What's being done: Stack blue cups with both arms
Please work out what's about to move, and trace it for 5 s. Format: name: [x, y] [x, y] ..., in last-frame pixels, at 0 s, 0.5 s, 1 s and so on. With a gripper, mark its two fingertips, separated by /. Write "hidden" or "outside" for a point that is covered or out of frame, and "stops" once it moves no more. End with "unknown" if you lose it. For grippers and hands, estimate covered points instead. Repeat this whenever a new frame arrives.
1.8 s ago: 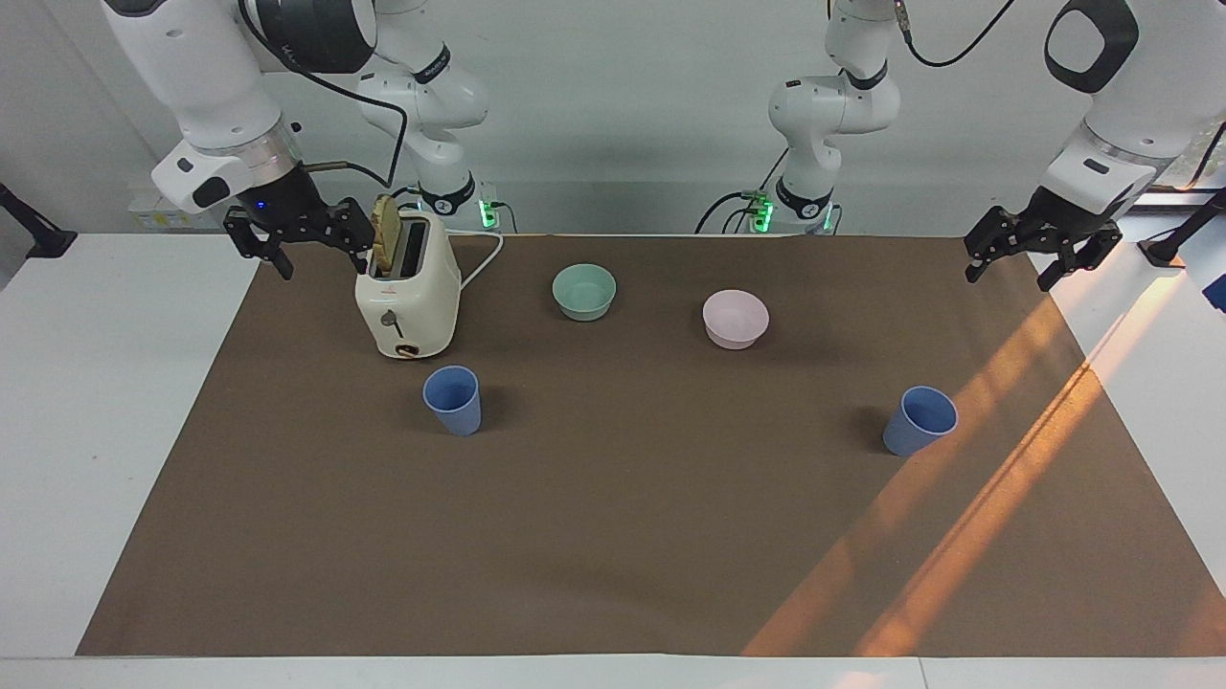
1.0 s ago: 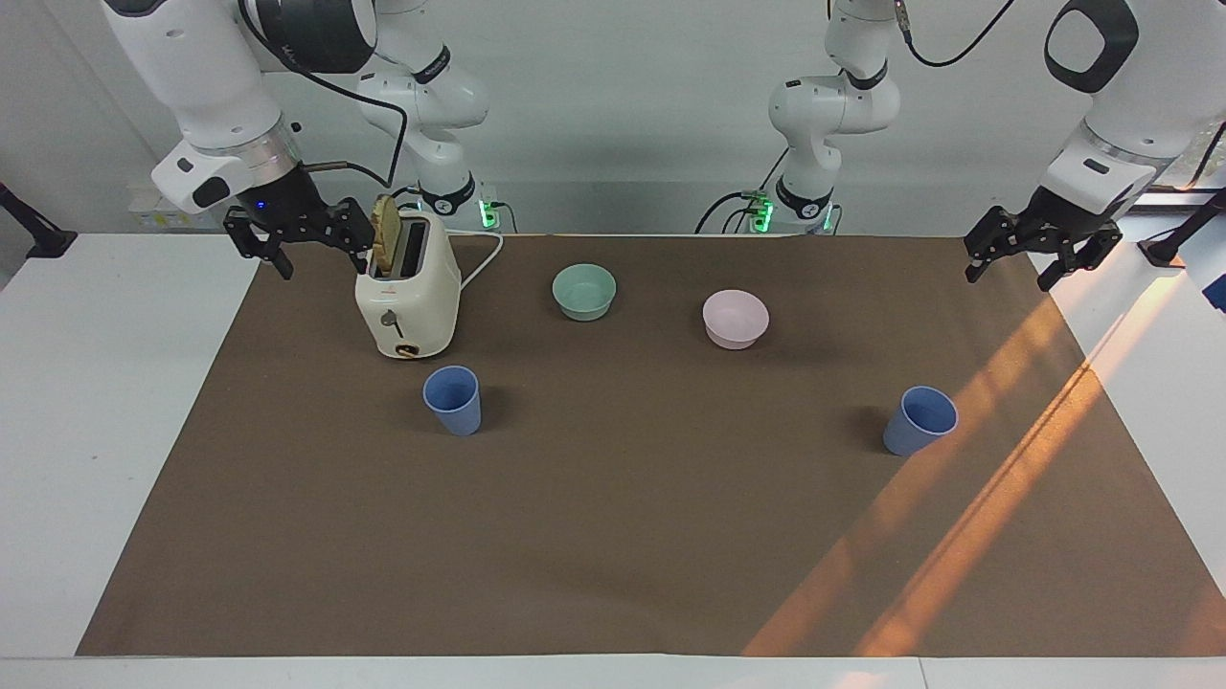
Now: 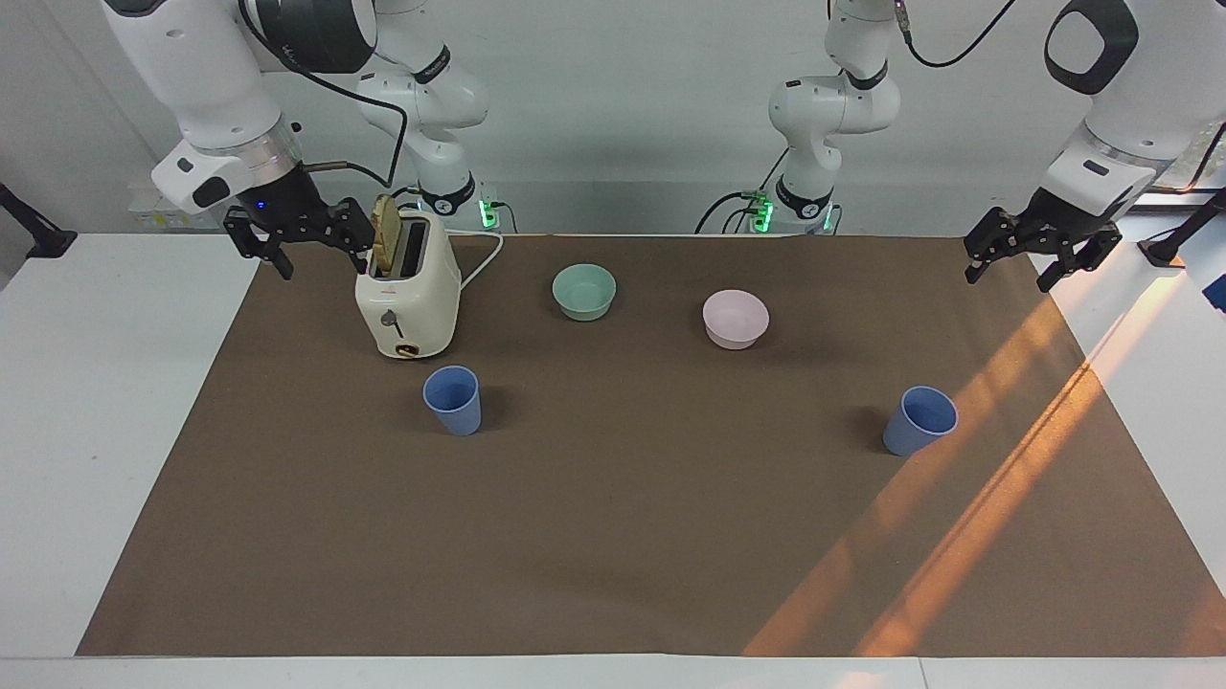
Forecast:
blue cup: [921, 419] [921, 419] [921, 419] [921, 419] [921, 419] [921, 419] [919, 418] [860, 411] [724, 395] [652, 376] [651, 386]
robot's left gripper: [976, 279]/[1043, 286] [976, 280]/[1044, 286] [977, 282]/[1044, 289] [983, 350]/[1050, 356] [959, 405]/[1019, 410] [938, 428]/[977, 432] [941, 430]/[947, 431] [892, 424]/[894, 425] [746, 404]/[748, 404] [670, 384]/[672, 384] [654, 382]/[687, 382]

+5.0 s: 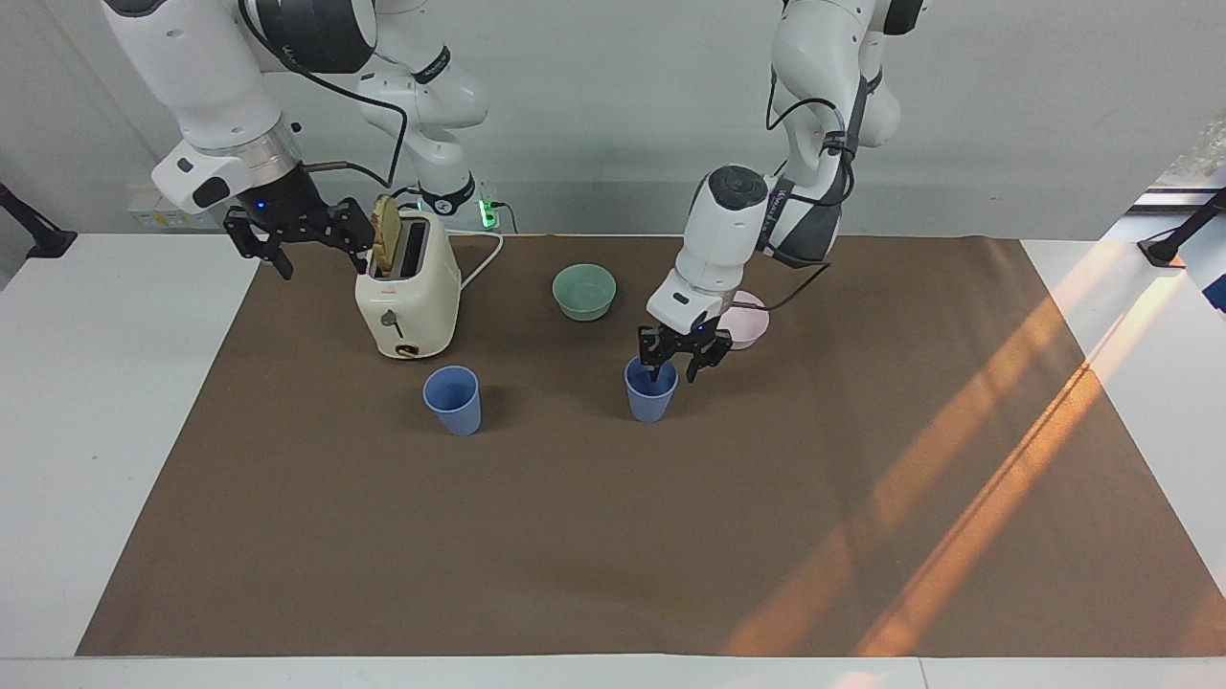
blue cup: [452, 400] [452, 400] [452, 400] [452, 400] [452, 400] [452, 400] [452, 400] [454, 401] [483, 389] [559, 362] [648, 337]
robot's left gripper: [654, 382]/[688, 382] [678, 372]/[730, 371] [815, 321]/[874, 325] [933, 291]/[997, 297] [976, 273]/[1044, 277] stops
robot's right gripper: [291, 274]/[361, 269] [291, 274]/[361, 269] [291, 274]/[361, 269] [292, 275]/[361, 270] [317, 311]/[382, 307] [365, 357]/[425, 351] [388, 393]/[444, 388] [425, 396]/[438, 395] [445, 390]/[448, 389] [537, 359]/[540, 359] [619, 327]/[622, 327]

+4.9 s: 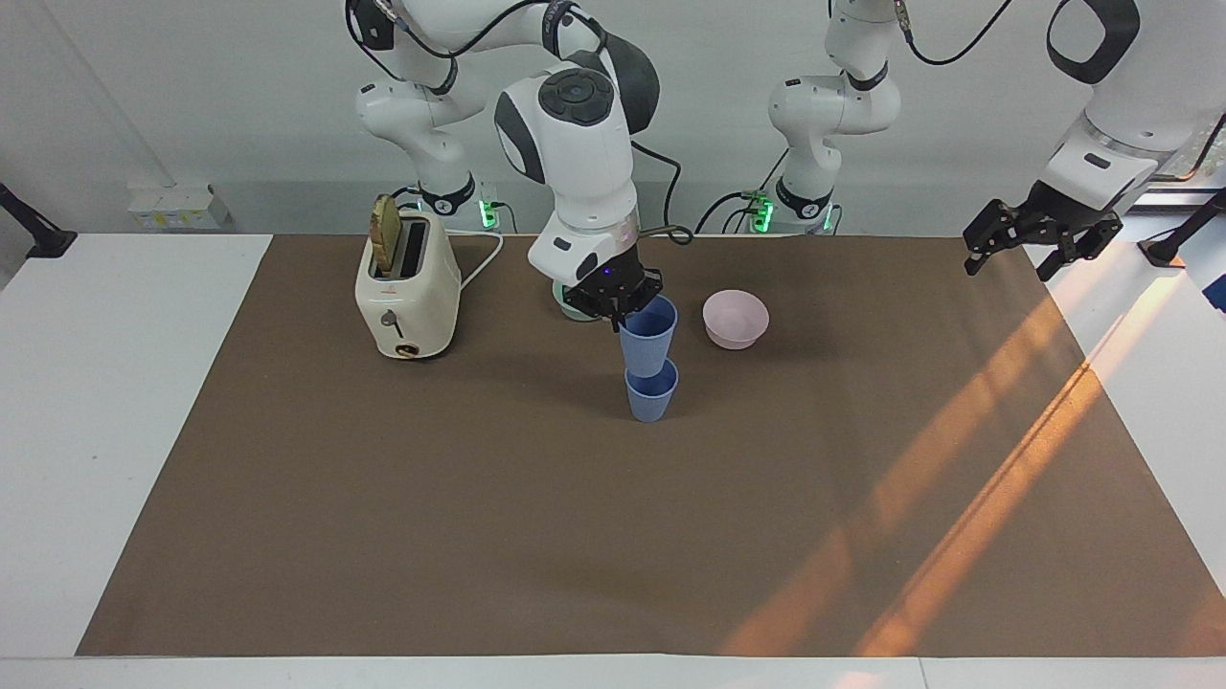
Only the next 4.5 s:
blue cup: [647, 335] [657, 350] [653, 358] [651, 379] stops
robot's right gripper: [616, 328]/[619, 328] [628, 343]/[631, 343] [624, 351]/[627, 351] [621, 356]/[636, 354] [591, 358]/[649, 350] [515, 327]/[580, 323] [379, 282]/[451, 281] [291, 272]/[363, 273] stops

